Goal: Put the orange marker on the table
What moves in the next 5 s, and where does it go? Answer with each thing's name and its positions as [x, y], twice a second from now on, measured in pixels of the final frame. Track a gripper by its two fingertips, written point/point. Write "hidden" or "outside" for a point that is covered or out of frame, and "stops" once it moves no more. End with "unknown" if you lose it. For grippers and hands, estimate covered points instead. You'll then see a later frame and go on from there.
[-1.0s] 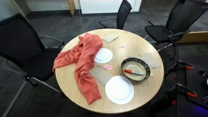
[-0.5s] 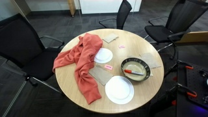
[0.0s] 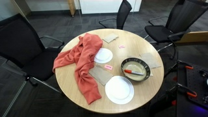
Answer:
gripper: outside/[180, 4] [162, 12]/[161, 21] [147, 31]/[148, 41] [145, 34]/[147, 44] [144, 38]/[145, 47] [140, 49]/[140, 58] [137, 59]/[138, 68] [135, 63]/[135, 73] [134, 64]/[133, 74] [134, 65]/[133, 75] [133, 69]/[133, 74]

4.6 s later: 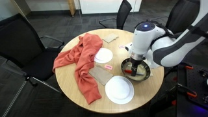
orange-capped marker: [134, 72] [134, 71] [133, 70] [132, 65] [133, 52] [137, 39] [138, 39] [138, 42] [136, 45] [134, 45] [134, 45]
gripper: [134, 66]/[133, 75] [133, 70]/[133, 74] [133, 71]/[133, 73] [131, 66]/[130, 68] [131, 50]/[130, 52] [136, 38]/[135, 39] [141, 37]/[140, 38] [139, 41]/[138, 42] [136, 43]/[135, 45] [135, 42]/[133, 45] [134, 38]/[132, 43]

